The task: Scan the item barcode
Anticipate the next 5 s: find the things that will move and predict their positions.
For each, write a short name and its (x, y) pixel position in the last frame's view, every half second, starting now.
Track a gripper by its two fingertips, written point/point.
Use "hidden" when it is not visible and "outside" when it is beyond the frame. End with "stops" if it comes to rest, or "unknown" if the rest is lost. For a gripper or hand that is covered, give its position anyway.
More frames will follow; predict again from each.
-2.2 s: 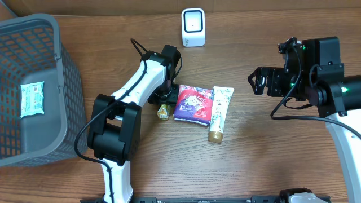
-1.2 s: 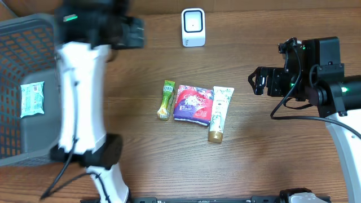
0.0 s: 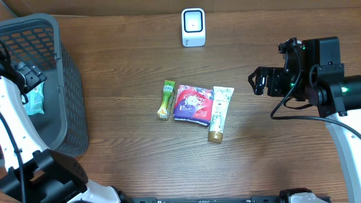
teal wipes packet: (32, 99) hidden hidden hidden (33, 99) (37, 97) (47, 95) (59, 96) stops
robot's left gripper: (14, 96)/(38, 79) (25, 98)/(50, 90) (32, 109)/(55, 102) (33, 108)/(44, 105) (33, 108)/(37, 107) (38, 106)/(38, 106) (41, 85)/(41, 85) (26, 79)/(38, 73) (49, 100)/(66, 87) (53, 103)/(69, 91) (59, 98)/(64, 94)

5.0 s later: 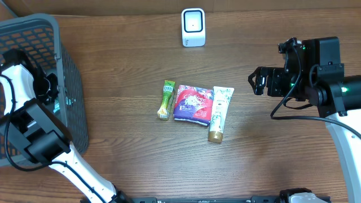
teal wipes packet: (59, 96) (36, 66) (22, 43) (58, 44) (124, 58) (140, 81) (143, 101) stops
robot's left gripper: (59, 99)/(65, 94) (30, 68)/(36, 64) (14, 48)/(20, 44) (63, 22)/(71, 19) (130, 58)/(137, 58) (141, 83)/(147, 82) (136, 91)/(152, 88) (129, 68)/(147, 65) (113, 67)/(134, 64) (102, 77)/(125, 75) (85, 96)/(116, 93)

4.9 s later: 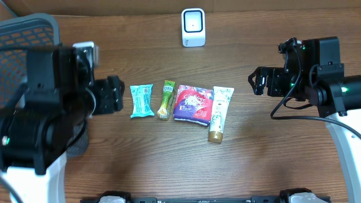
robot's left gripper: (91, 92)/(119, 89) (68, 118)/(111, 114) (65, 149)/(106, 141) (60, 162)/(101, 151) (60, 162)/(101, 151) (60, 162)/(101, 151) (56, 147)/(97, 136) (77, 124)/(115, 119) (98, 131)/(130, 126) (107, 140)/(135, 132) (102, 147)/(129, 136)
robot's right gripper: (249, 80)/(278, 80) (249, 80)/(278, 80) (249, 80)/(278, 80) (249, 79)/(278, 79) (249, 76)/(278, 76) (246, 73)/(274, 72) (246, 76)/(274, 75) (245, 78)/(273, 78) (245, 78)/(273, 77) (245, 78)/(273, 77) (242, 79)/(268, 79)

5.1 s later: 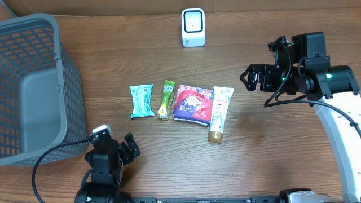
white tube with gold cap: (219, 114) (219, 114) (219, 114) (219, 114) (222, 113) (224, 112) (227, 111) (232, 108) (237, 104) (236, 107) (233, 112)
robot's right gripper: (242, 79)/(268, 79) (233, 84)/(256, 87) (227, 104)/(247, 107) (219, 126)/(237, 127) (215, 128)/(234, 128) (226, 125)/(246, 124) (224, 126)/(242, 121) (240, 120)/(259, 118) (232, 109)/(253, 104) (235, 112)/(245, 110) (236, 114)/(236, 114)

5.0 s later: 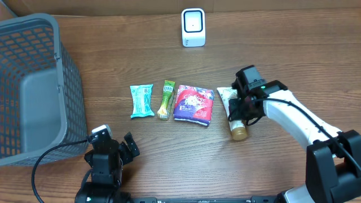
white tube with gold cap: (233, 112) (269, 104) (254, 105) (258, 107) (257, 107) (257, 107) (258, 108) (257, 113) (241, 109) (226, 105) (217, 102)
robot's right gripper: (236, 114)/(236, 114) (269, 108)/(269, 108) (248, 111)/(257, 107) (239, 101)/(258, 99) (238, 88)/(254, 84) (244, 94)/(257, 89) (251, 94)/(256, 92) (246, 98)/(246, 98) (224, 91)/(224, 91) (241, 95)/(241, 95) (218, 104)/(228, 102)

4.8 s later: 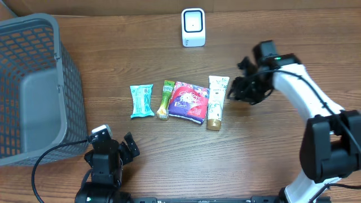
robot's right gripper: (227, 99)/(237, 99) (217, 106)/(225, 104) (216, 107)/(216, 107) (232, 113)/(232, 113) (226, 109)/(234, 108) (209, 115)/(220, 112) (213, 115)/(225, 112) (223, 114)/(230, 113) (215, 114)/(220, 113) (225, 98)/(227, 100) (230, 100)/(234, 103)

